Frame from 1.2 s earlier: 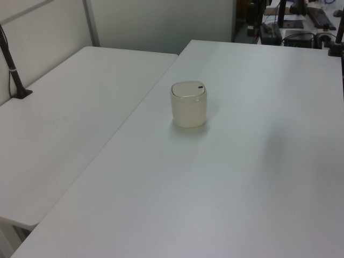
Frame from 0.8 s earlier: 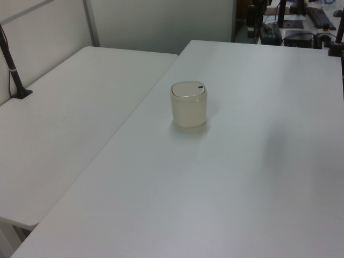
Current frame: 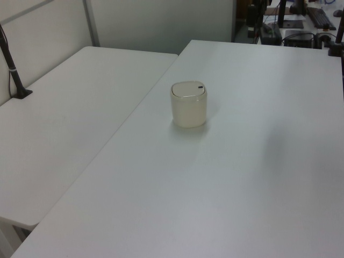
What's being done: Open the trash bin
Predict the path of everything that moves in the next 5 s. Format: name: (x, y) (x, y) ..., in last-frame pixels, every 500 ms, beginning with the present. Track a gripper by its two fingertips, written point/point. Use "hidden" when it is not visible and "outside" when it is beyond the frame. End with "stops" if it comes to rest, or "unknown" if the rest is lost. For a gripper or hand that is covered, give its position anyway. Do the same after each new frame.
cream trash bin lid: (188, 89) (188, 89) (188, 89) (188, 89) (188, 89) (188, 89) (188, 89) (188, 90) (184, 86) (176, 79) (176, 79)
gripper: (258, 27)/(251, 38) (258, 27)/(251, 38) (254, 28)/(247, 38) (234, 25)/(227, 30) (209, 44)/(208, 44) (200, 71)/(200, 71) (200, 81)/(200, 81) (201, 86)/(200, 86) (200, 82)/(199, 82) (206, 50)/(206, 50) (234, 31)/(234, 31)

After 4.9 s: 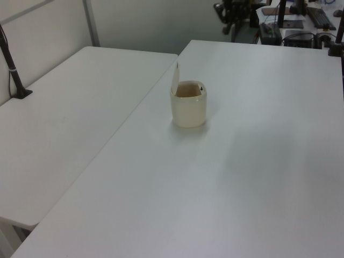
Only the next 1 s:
gripper: (226, 33)/(226, 33) (254, 33)/(252, 34) (257, 30)/(251, 39)

